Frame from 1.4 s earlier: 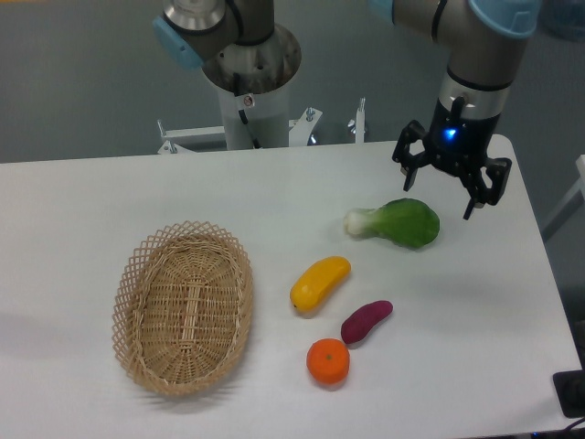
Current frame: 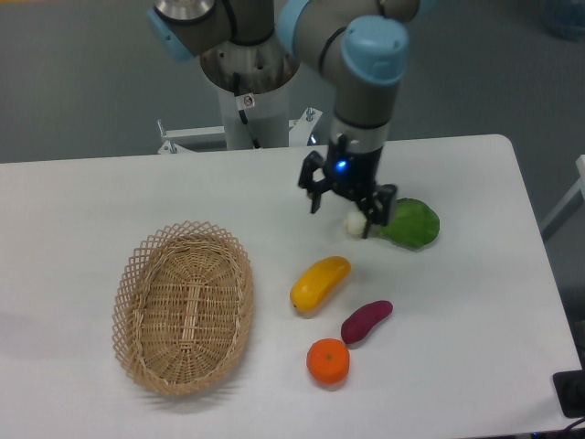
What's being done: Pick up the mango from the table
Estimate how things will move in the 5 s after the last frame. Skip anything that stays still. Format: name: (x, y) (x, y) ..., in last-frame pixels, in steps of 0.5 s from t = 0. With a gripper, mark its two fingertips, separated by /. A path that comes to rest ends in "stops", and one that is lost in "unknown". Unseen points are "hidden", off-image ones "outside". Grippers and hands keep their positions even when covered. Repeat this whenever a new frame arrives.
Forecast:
yellow mango: (320, 284) (320, 284) (320, 284) (320, 284) (320, 284) (319, 283) (321, 282) (344, 274) (383, 250) (404, 235) (416, 226)
gripper: (366, 232)/(317, 210) (330, 263)/(286, 241) (332, 284)/(290, 261) (333, 287)/(295, 260) (337, 286)/(300, 260) (334, 291)/(301, 268) (328, 287)/(308, 274) (355, 281)/(332, 267) (395, 255)/(370, 238) (430, 235)/(404, 218) (431, 233)/(406, 216)

